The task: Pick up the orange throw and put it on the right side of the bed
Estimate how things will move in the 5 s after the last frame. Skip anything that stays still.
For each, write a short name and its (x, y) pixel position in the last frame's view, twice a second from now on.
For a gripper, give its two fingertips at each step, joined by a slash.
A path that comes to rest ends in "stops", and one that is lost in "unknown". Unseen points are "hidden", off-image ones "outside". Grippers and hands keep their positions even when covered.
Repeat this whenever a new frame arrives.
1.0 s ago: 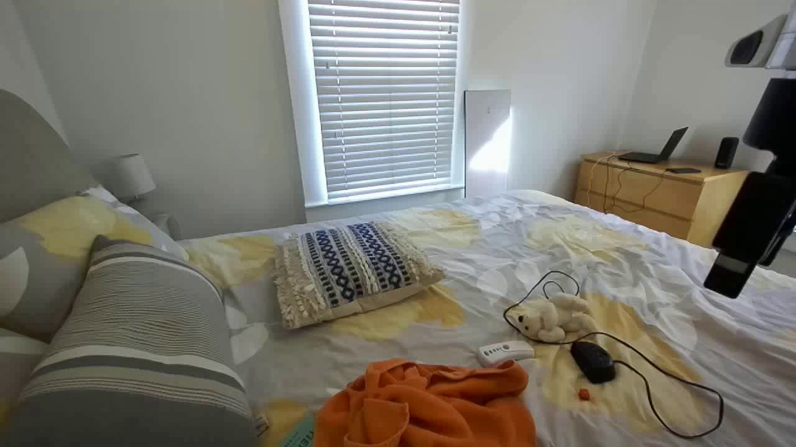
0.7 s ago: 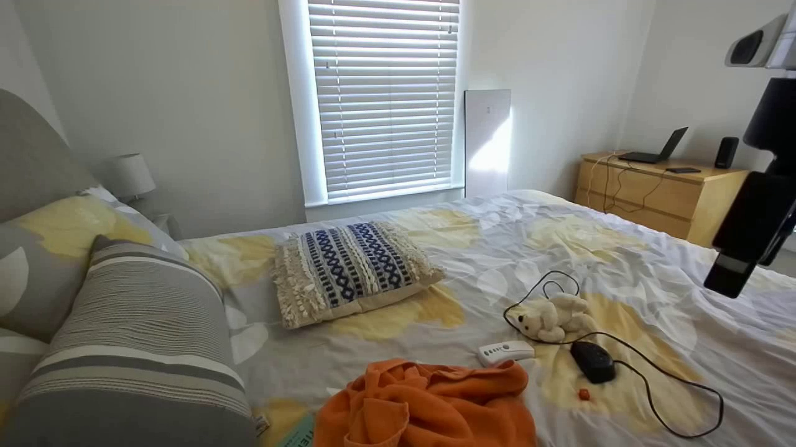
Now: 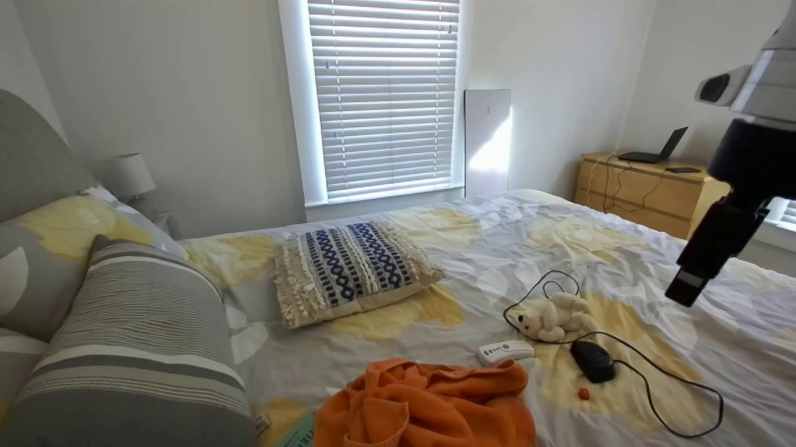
orange throw blanket: (425, 413) (425, 413) (425, 413) (425, 413) (425, 413) (425, 413) (425, 413) (425, 414) (423, 414) (422, 415) (438, 372)
gripper: (702, 273)/(679, 301) (628, 332)/(621, 367) (585, 353)/(587, 397) (545, 341)/(550, 385) (542, 341)/(546, 386) (541, 347)/(546, 392) (529, 368)/(537, 414) (506, 373)/(515, 419) (492, 400)/(499, 427) (488, 412)/(490, 418) (465, 337)/(466, 342)

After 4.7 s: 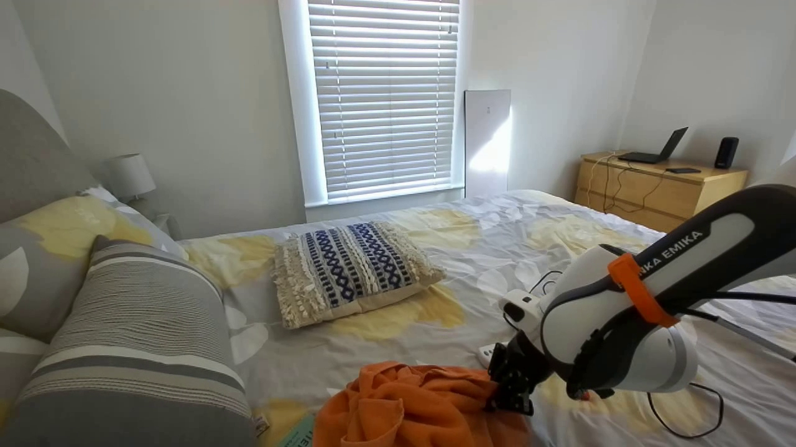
orange throw blanket: (422, 415) (446, 351) (470, 295) (486, 287) (541, 252) (598, 227) (619, 237) (622, 265) (626, 293) stops
gripper: (483, 403)/(485, 409) (467, 291)/(468, 296) (505, 186)/(505, 191) (505, 189)/(505, 193) (569, 147)/(568, 151) (646, 103)/(644, 107) (674, 116)/(672, 118) (653, 119)/(634, 136) (576, 139)/(545, 156) (527, 177)/(496, 185) (527, 200)/(493, 203)

